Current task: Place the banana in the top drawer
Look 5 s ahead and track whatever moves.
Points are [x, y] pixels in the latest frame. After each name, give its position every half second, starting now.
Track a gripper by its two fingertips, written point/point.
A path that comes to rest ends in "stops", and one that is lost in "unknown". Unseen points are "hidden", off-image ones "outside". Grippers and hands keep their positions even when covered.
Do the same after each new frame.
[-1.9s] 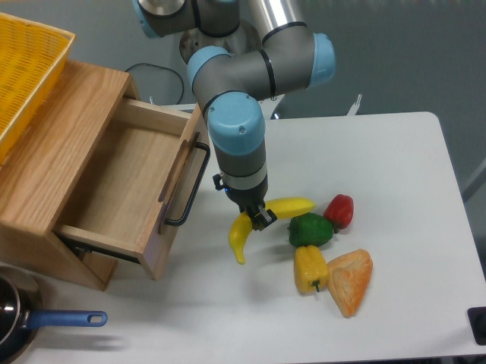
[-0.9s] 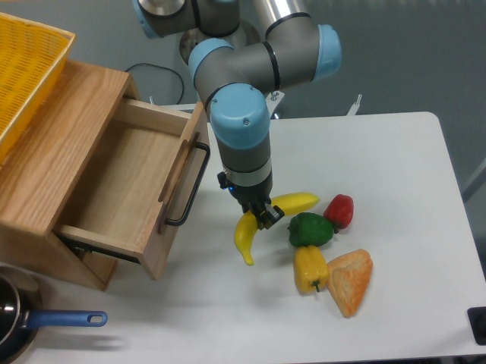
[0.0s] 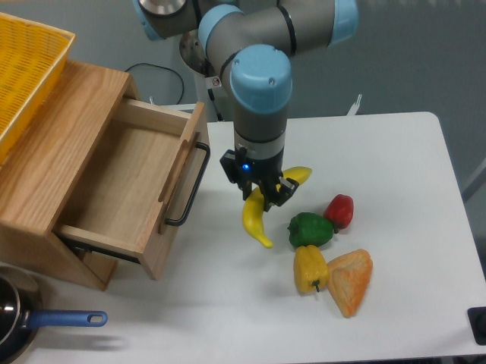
yellow banana: [267, 200] [240, 187] [223, 172] [207, 149] [178, 144] [153, 142] [142, 149] [140, 157] [135, 160] [134, 165] [136, 168]
gripper: [268, 207]/[252, 199] [240, 193]/[222, 185] [229, 169]/[210, 161] [211, 147]/[192, 139] [180, 143]/[160, 135] [153, 137]/[133, 128] [150, 151]/[129, 143] [143, 159]/[122, 149] [138, 162]/[116, 152] [138, 169]/[116, 159] [140, 174]/[118, 164]

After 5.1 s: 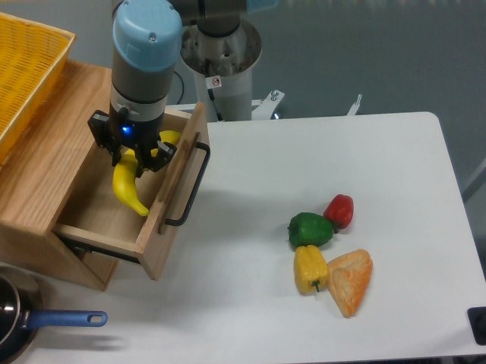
yellow banana: [136, 169] [136, 171] [135, 174] [133, 178] [124, 190] [129, 171] stops
gripper: [140, 174]/[118, 164] [141, 175]/[118, 165] [141, 177]/[117, 166] [141, 180]/[117, 169] [142, 181]/[111, 167] [146, 181]/[109, 163] [155, 179]/[118, 160] [174, 173]/[137, 153] [205, 170]/[169, 149] [259, 168]/[227, 144] [284, 167]/[249, 138]

